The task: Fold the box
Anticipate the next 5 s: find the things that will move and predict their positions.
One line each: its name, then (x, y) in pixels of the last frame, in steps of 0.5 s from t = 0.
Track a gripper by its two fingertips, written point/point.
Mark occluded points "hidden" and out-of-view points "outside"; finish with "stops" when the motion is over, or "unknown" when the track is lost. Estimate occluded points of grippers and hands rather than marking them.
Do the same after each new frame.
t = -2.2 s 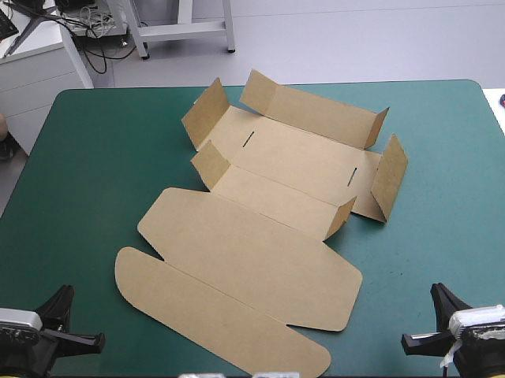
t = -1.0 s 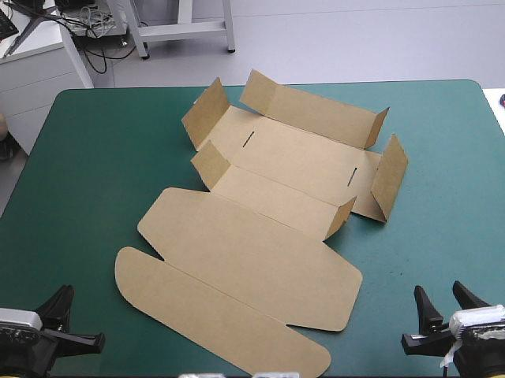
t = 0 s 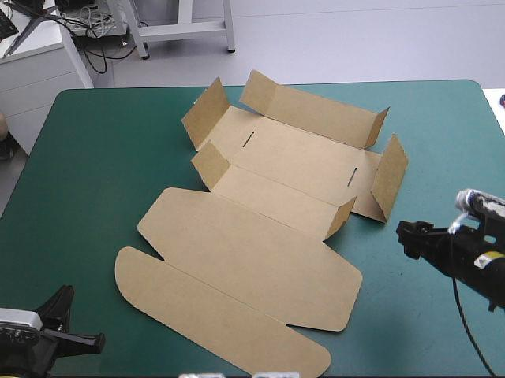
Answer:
brown cardboard box: (264, 220) (264, 220) (264, 220) (264, 220) (264, 221) (269, 224) (283, 232) (277, 244) (260, 245) (243, 246) (240, 243)
right gripper: (407, 250)/(421, 227) (384, 209)/(396, 193) (354, 204)/(373, 217) (327, 210)/(353, 227) (339, 223)/(347, 226) (343, 215)/(346, 216) (343, 190)/(347, 190) (314, 178)/(316, 175) (281, 175)/(282, 171) (249, 172)/(249, 168) (250, 166)/(252, 160)

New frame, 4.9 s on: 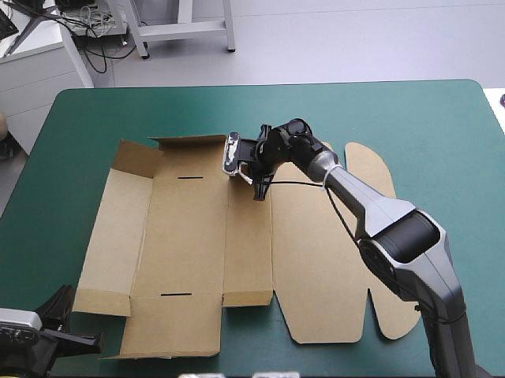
left gripper: (65, 286)/(71, 287) (64, 286)/(72, 287) (45, 285)/(89, 288) (43, 285)/(91, 288) (21, 244)/(74, 250) (39, 227)/(87, 236) (64, 232)/(99, 239) (86, 246)/(104, 247) (104, 258)/(125, 254) (115, 261)/(135, 254) (122, 263)/(129, 259)
right gripper: (248, 170)/(249, 165) (259, 152)/(268, 139) (300, 129)/(323, 119) (366, 163)/(396, 155) (401, 203)/(438, 198) (407, 226)/(446, 223) (414, 230)/(453, 227) (424, 230)/(463, 227) (440, 234)/(481, 231) (443, 236)/(484, 232) (443, 239)/(484, 235)

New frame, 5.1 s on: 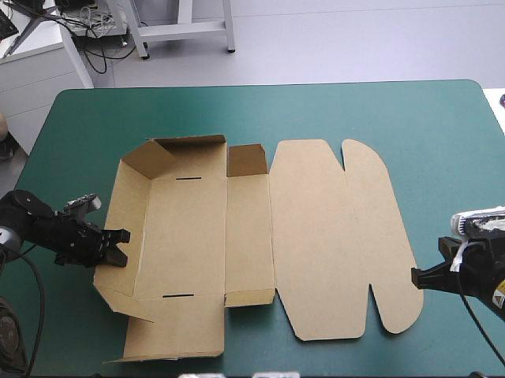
brown cardboard box: (245, 241) (247, 248) (249, 260) (263, 257) (280, 252) (290, 252) (293, 257) (294, 260) stops
left gripper: (124, 263)/(126, 261) (124, 213)/(127, 213) (176, 167)/(177, 169) (212, 147)/(213, 150) (231, 139)/(231, 144) (240, 141)/(241, 145) (245, 149)/(245, 154) (247, 155)/(247, 160) (248, 158)/(248, 163) stops
right gripper: (443, 239)/(484, 235) (443, 239)/(484, 235) (443, 239)/(484, 235) (443, 241)/(484, 237) (443, 242)/(484, 238) (443, 242)/(484, 238) (444, 243)/(486, 239) (439, 230)/(478, 227) (429, 210)/(465, 209) (414, 167)/(436, 167) (401, 131)/(408, 132)

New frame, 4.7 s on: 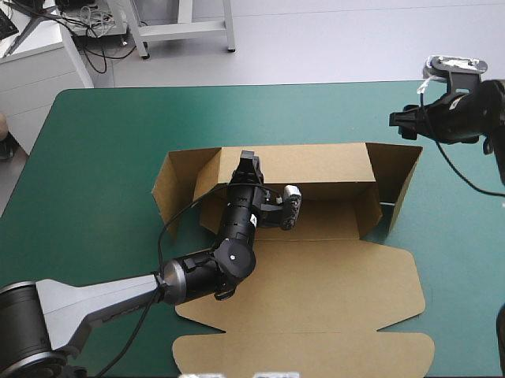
right gripper: (403, 132)/(413, 132) (399, 129)/(403, 132) (393, 167)/(396, 170) (388, 193)/(390, 197) (383, 178)/(385, 182) (377, 162)/(380, 166) (379, 153)/(382, 157) (393, 154)/(396, 159) (407, 156)/(410, 160) (393, 183)/(395, 187) (376, 203)/(377, 207)

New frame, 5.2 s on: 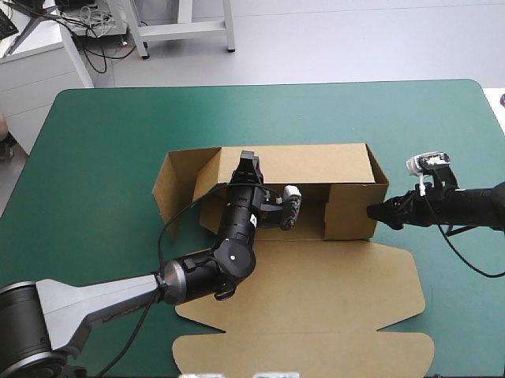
brown cardboard box: (292, 262) (291, 262) (291, 262) (293, 261) (294, 260) (294, 244) (293, 230) (292, 227) (289, 230) (288, 233) (289, 235)
left gripper: (249, 160)/(249, 165) (249, 160)/(249, 165) (249, 160)/(249, 165) (251, 159)/(251, 171) (253, 159)/(253, 178) (266, 169)/(265, 192) (272, 185)/(269, 205) (230, 161)/(232, 177) (119, 119)/(129, 128) (55, 134)/(65, 137) (69, 171)/(72, 175)
right gripper: (368, 209)/(368, 213) (346, 208)/(347, 213) (338, 212)/(341, 210) (345, 204)/(352, 202) (352, 197)/(363, 194) (353, 177)/(362, 175) (350, 164)/(357, 162) (348, 161)/(356, 159) stops

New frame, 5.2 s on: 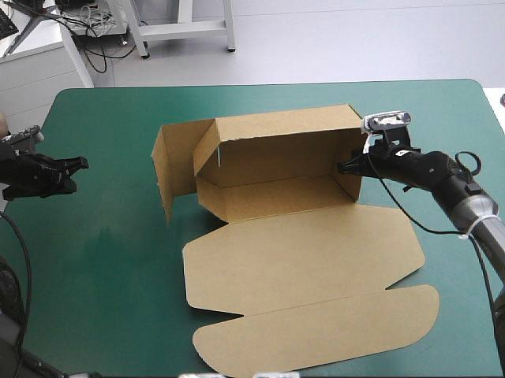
brown cardboard box: (289, 236) (295, 255) (289, 261) (285, 257) (284, 257) (284, 257) (283, 258) (283, 258) (286, 238) (290, 225) (291, 227)
left gripper: (74, 185)/(75, 189) (74, 187)/(75, 191) (75, 188)/(76, 192) (75, 188)/(76, 192) (75, 188)/(76, 192) (75, 187)/(77, 192) (77, 186)/(79, 191) (80, 184)/(81, 189) (80, 184)/(81, 189) (84, 184)/(85, 188) (93, 183)/(95, 187)
right gripper: (351, 158)/(356, 157) (361, 173)/(366, 173) (344, 178)/(350, 178) (331, 172)/(350, 172) (328, 177)/(355, 176) (327, 183)/(361, 181) (335, 189)/(356, 188) (345, 194)/(352, 194) (357, 169)/(363, 168) (365, 151)/(370, 151) (365, 152)/(370, 151)

